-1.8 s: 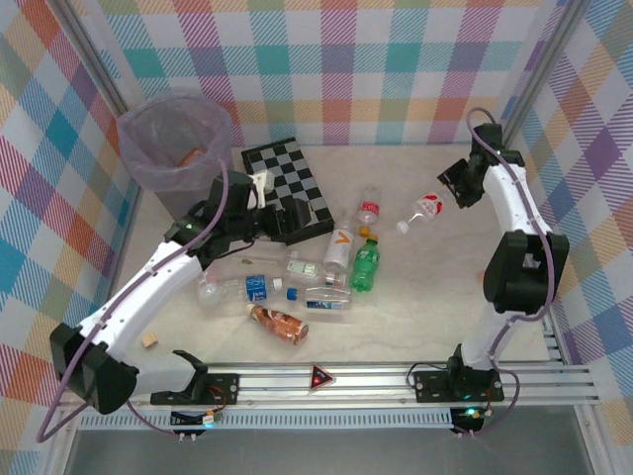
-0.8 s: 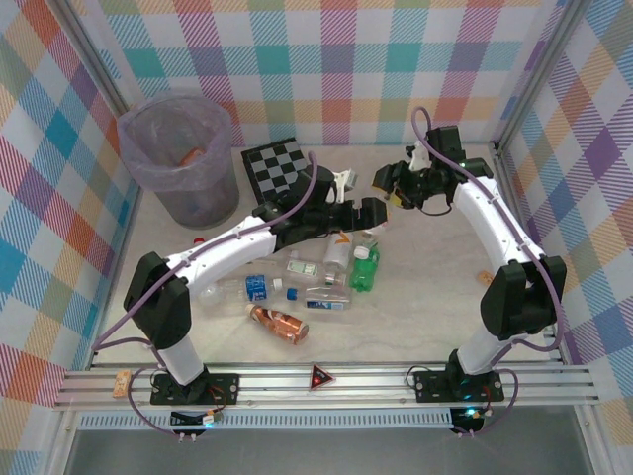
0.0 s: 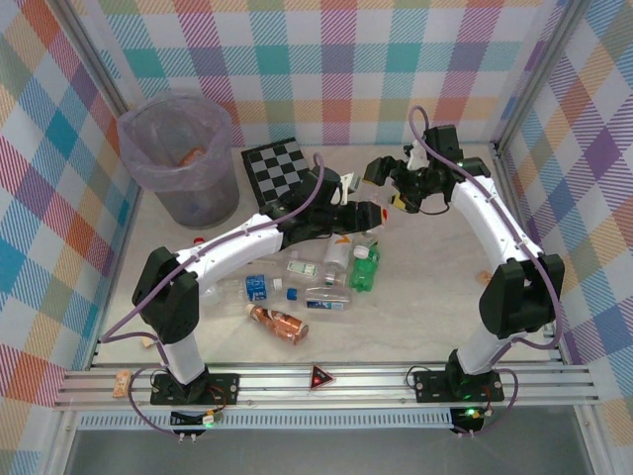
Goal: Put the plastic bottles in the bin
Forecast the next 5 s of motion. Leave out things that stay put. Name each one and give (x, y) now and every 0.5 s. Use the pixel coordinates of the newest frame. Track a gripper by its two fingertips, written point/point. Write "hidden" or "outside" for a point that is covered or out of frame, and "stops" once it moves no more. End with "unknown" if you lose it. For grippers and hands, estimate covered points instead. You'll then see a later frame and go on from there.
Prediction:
clear bottle with red-and-white label and white cap: (370, 213) (348, 179) (310, 141) (210, 94) (148, 90) (177, 127) (181, 144) (180, 156) hidden hidden hidden
robot's left gripper: (367, 223)/(382, 219) (361, 223)/(377, 220) (307, 147)/(324, 144) (196, 112)/(213, 104) (149, 109)/(167, 100) (171, 152)/(199, 144) (169, 151)/(200, 142) (156, 137)/(191, 128) (147, 151)/(187, 141) (222, 208)/(259, 201) (238, 223)/(273, 214)
robot's right gripper: (365, 180)/(388, 200) (407, 163)/(430, 185) (418, 182)/(443, 202) (417, 191)/(442, 210) (418, 196)/(446, 214) (417, 198)/(444, 216) (415, 200)/(442, 218) (389, 236)/(417, 254) (379, 210)/(406, 231) (362, 193)/(386, 213) (363, 195)/(382, 210)

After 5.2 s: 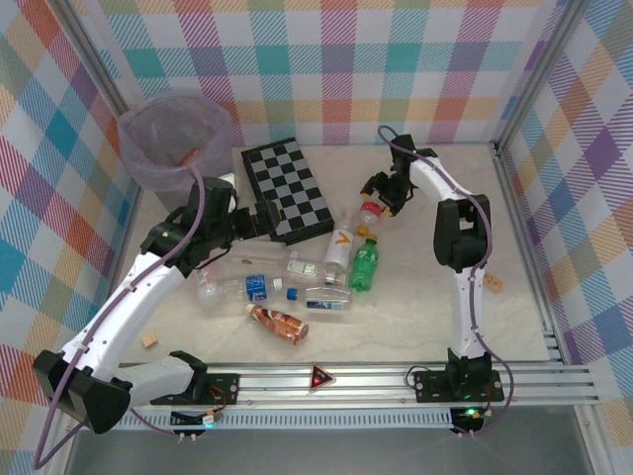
clear bottle with red label and yellow cap: (371, 210) (376, 203) (362, 194) (353, 193) (346, 198) (339, 203) (290, 174) (212, 124) (154, 91) (173, 121) (185, 134)
robot's left gripper: (238, 223)/(273, 213) (247, 222)/(281, 213) (286, 215)/(314, 210) (321, 217)/(348, 214) (332, 211)/(348, 208) (332, 211)/(347, 208) (310, 182)/(327, 180) (211, 126)/(229, 121) (149, 104)/(165, 93) (166, 130)/(185, 123) (175, 140)/(204, 132)
robot's right gripper: (365, 198)/(381, 211) (373, 191)/(388, 201) (371, 171)/(384, 179) (337, 189)/(349, 197) (333, 189)/(343, 198) (335, 181)/(354, 198) (386, 164)/(404, 184) (385, 195)/(406, 214) (386, 216)/(407, 234) (386, 220)/(407, 239) (386, 223)/(407, 242)

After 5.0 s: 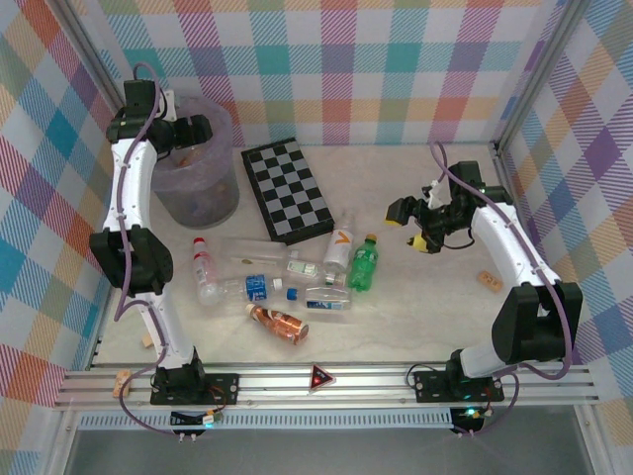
green bottle with yellow cap: (363, 264) (363, 264) (363, 264) (364, 264) (366, 260) (360, 231) (349, 207) (345, 204) (316, 173) (269, 121) (211, 94)
robot's left gripper: (175, 140)/(204, 132) (170, 141)/(204, 133) (147, 122)/(187, 115) (199, 175)/(236, 171) (241, 217)/(274, 214) (301, 217)/(329, 214) (327, 222)/(354, 221) (338, 216)/(355, 214) (339, 215)/(354, 213) (312, 174)/(328, 171) (201, 111)/(217, 101)
robot's right gripper: (386, 222)/(407, 242) (372, 243)/(399, 261) (362, 251)/(386, 268) (355, 255)/(375, 271) (356, 249)/(373, 261) (354, 223)/(371, 234) (340, 189)/(354, 202) (338, 189)/(351, 203) (352, 176)/(368, 198) (388, 181)/(405, 201) (389, 202)/(408, 221)

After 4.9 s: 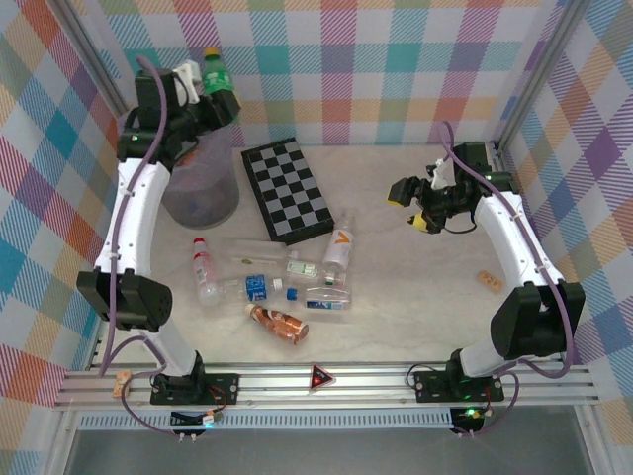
green bottle with yellow cap: (220, 87) (175, 120) (179, 135) (178, 143) stops
white-label bottle with orange V: (339, 244) (339, 244) (339, 244) (339, 244) (339, 244) (339, 244) (340, 244) (340, 243) (346, 240) (363, 224) (354, 221)
robot's left gripper: (217, 110)/(234, 102) (174, 136)/(190, 125) (174, 148)/(197, 135) (172, 150)/(199, 137) (156, 141)/(190, 128) (177, 161)/(214, 148) (254, 225)/(289, 219) (265, 224)/(298, 219) (267, 224)/(301, 218) (313, 221)/(344, 219) (343, 223)/(375, 228)
robot's right gripper: (388, 202)/(408, 220) (389, 206)/(410, 223) (389, 210)/(409, 227) (390, 211)/(411, 228) (381, 220)/(404, 236) (362, 225)/(385, 241) (339, 223)/(361, 239) (337, 224)/(356, 240) (346, 226)/(361, 239) (365, 204)/(379, 215) (357, 203)/(370, 214)

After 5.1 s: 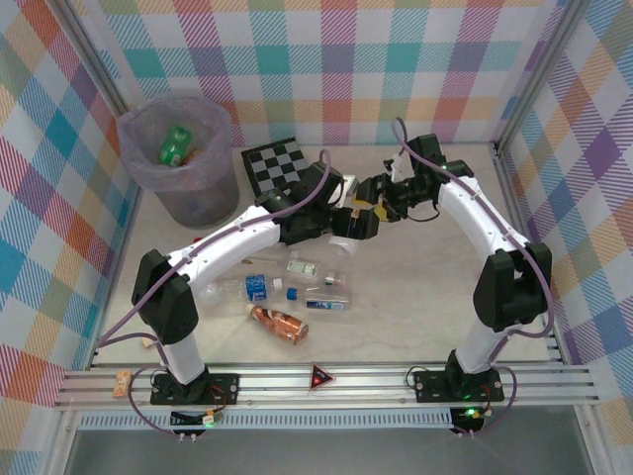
white-label bottle with orange V: (352, 221) (350, 221) (306, 192) (234, 143) (174, 108) (165, 125) (163, 136) (166, 143) (168, 153) (168, 158) (168, 159)
robot's left gripper: (343, 223)/(374, 228) (347, 225)/(366, 228) (341, 228)/(360, 230) (275, 130)/(295, 131) (152, 114)/(171, 104) (154, 140)/(173, 133) (152, 151)/(182, 141) (165, 148)/(184, 142) (177, 147)/(192, 142) (161, 133)/(189, 124) (179, 141)/(220, 142)
robot's right gripper: (354, 202)/(367, 213) (352, 199)/(366, 212) (385, 181)/(401, 199) (396, 196)/(412, 214) (396, 205)/(412, 222) (395, 207)/(411, 224) (394, 209)/(410, 226) (393, 210)/(409, 227) (393, 212)/(409, 229) (391, 214)/(408, 228) (389, 217)/(410, 227)

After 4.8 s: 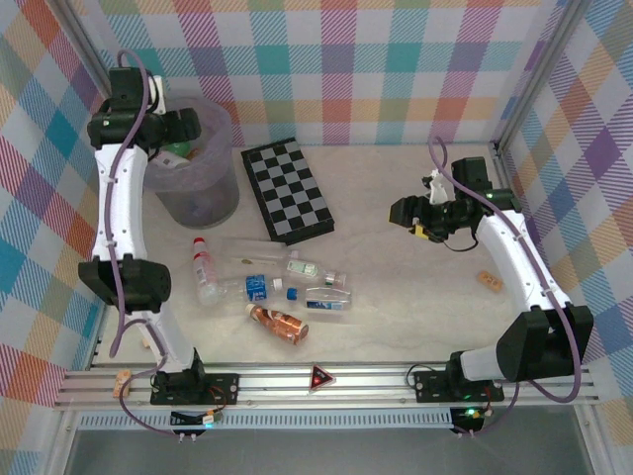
tall clear bottle with white cap: (256, 252) (256, 252) (256, 252) (256, 252) (254, 252) (253, 252) (256, 226) (248, 178) (180, 106) (159, 90) (170, 112)
robot's left gripper: (156, 132)/(192, 126) (194, 222)/(233, 223) (237, 240)/(270, 254) (247, 233)/(268, 257) (252, 238)/(268, 262) (257, 243)/(267, 259) (262, 233)/(270, 248) (259, 159)/(274, 173) (160, 64)/(182, 61) (163, 117)/(179, 109) (162, 137)/(183, 122)

